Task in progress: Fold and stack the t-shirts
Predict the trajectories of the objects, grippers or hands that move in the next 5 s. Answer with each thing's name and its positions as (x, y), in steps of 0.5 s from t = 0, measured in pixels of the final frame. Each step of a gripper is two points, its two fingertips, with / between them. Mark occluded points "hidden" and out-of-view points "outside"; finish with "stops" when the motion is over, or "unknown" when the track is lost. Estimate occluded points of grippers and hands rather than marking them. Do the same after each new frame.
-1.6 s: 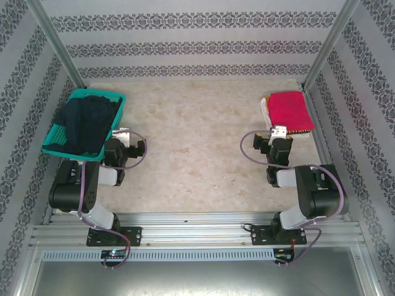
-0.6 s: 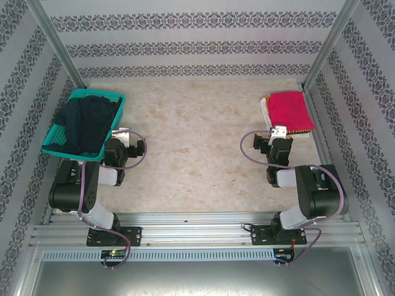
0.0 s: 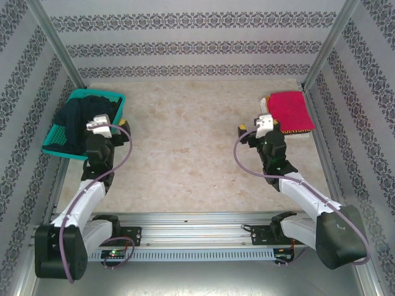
navy t-shirt: (83, 125) (83, 125) (83, 125) (83, 125) (85, 124) (86, 118) (107, 108) (142, 97) (163, 99) (165, 104) (173, 103)
black garment: (105, 117) (105, 117) (105, 117) (105, 117) (106, 117) (108, 115) hidden hidden (111, 111) (114, 110) (114, 110)
left gripper: (90, 122)/(123, 121) (89, 124)/(113, 119) (87, 127)/(103, 116) (87, 120)/(99, 108) (91, 113)/(98, 107) (90, 89)/(93, 87) (111, 64)/(115, 63) (150, 48)/(154, 47) (185, 54)/(189, 54) (200, 63)/(204, 63) (184, 70)/(191, 70)
right gripper: (241, 127)/(276, 122) (210, 132)/(240, 119) (178, 137)/(205, 116) (165, 141)/(190, 117) (164, 143)/(188, 120) (164, 143)/(188, 120) (167, 144)/(191, 121) (171, 146)/(195, 125) (188, 144)/(214, 127) (189, 127)/(215, 116) (183, 97)/(203, 92)

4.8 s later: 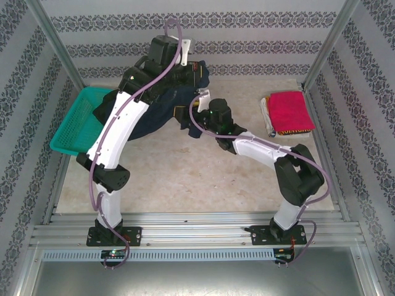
navy t-shirt: (165, 105) (184, 98) (203, 91) (223, 84) (236, 101) (249, 118) (254, 125) (252, 122) (249, 112) (244, 113) (232, 106)
left gripper: (196, 65)/(201, 65) (166, 78)/(178, 77) (136, 91)/(154, 89) (106, 105)/(131, 101) (152, 123)/(168, 114) (198, 141)/(205, 127) (220, 151)/(223, 141) (209, 141)/(212, 138) (176, 111)/(178, 108) (149, 93)/(151, 90) (132, 84)/(134, 80)
right gripper: (177, 108)/(199, 102) (193, 81)/(209, 76) (209, 53)/(219, 50) (225, 26)/(229, 24) (247, 62)/(250, 59) (268, 97)/(271, 94) (277, 113)/(280, 110) (280, 106)/(284, 103) (288, 82)/(292, 79) (295, 72)/(299, 69) (283, 62)/(287, 59)

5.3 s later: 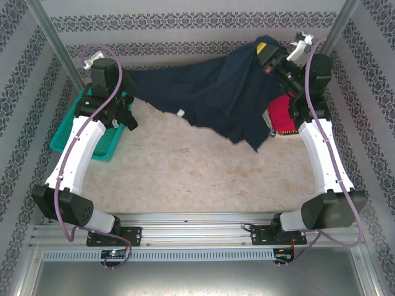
navy t-shirt: (219, 91) (213, 108) (208, 124) (204, 134) (203, 134) (203, 134) (191, 133) (183, 132) stops
left gripper: (127, 77)/(129, 73) (131, 107)/(134, 104) (135, 137)/(138, 134) (146, 147)/(153, 144) (167, 127)/(183, 125) (179, 120)/(189, 118) (169, 117)/(173, 115) (160, 117)/(165, 115) stops
right gripper: (259, 46)/(262, 44) (256, 71)/(259, 68) (252, 96)/(256, 93) (247, 116)/(251, 111) (237, 129)/(244, 121) (224, 149)/(230, 139) (214, 157)/(219, 146) (216, 157)/(220, 148) (226, 158)/(229, 151) (236, 159)/(238, 154) (253, 164)/(255, 161)

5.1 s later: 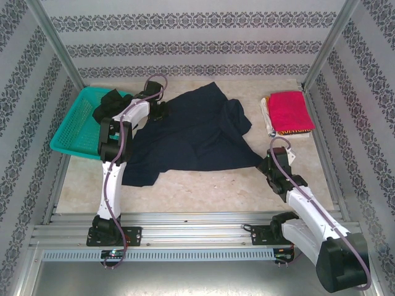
navy t-shirt: (185, 136) (183, 136) (183, 136) (186, 131) (188, 127) stops
left gripper: (160, 118)/(165, 115) (155, 123)/(172, 113) (150, 140)/(167, 127) (153, 139)/(169, 126) (152, 132)/(167, 119) (148, 145)/(162, 131) (145, 167)/(160, 154) (142, 182)/(156, 170) (135, 170)/(148, 157) (131, 165)/(144, 152) (130, 170)/(141, 157)
right gripper: (257, 166)/(260, 163) (256, 166)/(264, 157) (223, 148)/(228, 137) (214, 131)/(218, 120) (218, 124)/(222, 113) (219, 125)/(223, 115) (218, 129)/(223, 118) (217, 131)/(222, 121) (218, 132)/(223, 121) (220, 133)/(225, 122) (221, 134)/(226, 123)

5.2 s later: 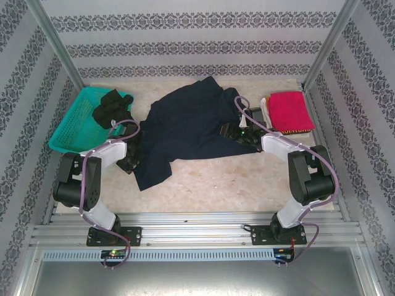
navy t-shirt: (189, 128) (187, 130) (186, 130) (186, 130) (186, 130) (186, 130) (185, 131) (185, 131) (185, 131) (185, 128) (185, 119)
left gripper: (130, 173)/(140, 160) (129, 173)/(139, 161) (127, 173)/(138, 159) (126, 172)/(137, 156) (125, 172)/(137, 154) (123, 171)/(135, 154) (122, 171)/(133, 154) (122, 171)/(133, 154) (123, 169)/(132, 155) (124, 159)/(127, 155) (119, 138)/(122, 134)
right gripper: (221, 134)/(226, 123) (224, 134)/(229, 123) (228, 138)/(231, 127) (232, 144)/(233, 131) (238, 149)/(237, 136) (249, 152)/(247, 138) (256, 152)/(254, 139) (251, 156)/(250, 144) (247, 158)/(247, 148) (255, 146)/(255, 141) (269, 118)/(271, 115)

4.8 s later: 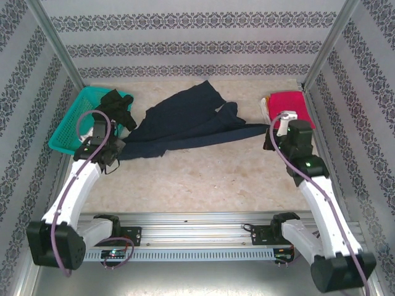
navy t-shirt: (184, 123) (188, 113) (192, 103) (195, 94) (196, 91) (195, 107) (209, 60) (201, 45) (199, 85) (196, 126) (196, 133)
left gripper: (120, 151)/(123, 147) (118, 120)/(120, 115) (115, 88)/(118, 84) (102, 61)/(104, 57) (84, 45)/(86, 41) (117, 50)/(118, 46) (125, 25)/(127, 21) (104, 22)/(106, 19) (118, 91)/(121, 88) (133, 160)/(135, 156) (126, 179)/(136, 162)
right gripper: (267, 130)/(268, 126) (273, 101)/(275, 97) (279, 72)/(281, 69) (295, 49)/(298, 46) (316, 39)/(320, 36) (294, 39)/(297, 37) (289, 3)/(293, 1) (309, 30)/(313, 27) (288, 96)/(291, 93) (267, 162)/(270, 159) (264, 162)/(273, 153)

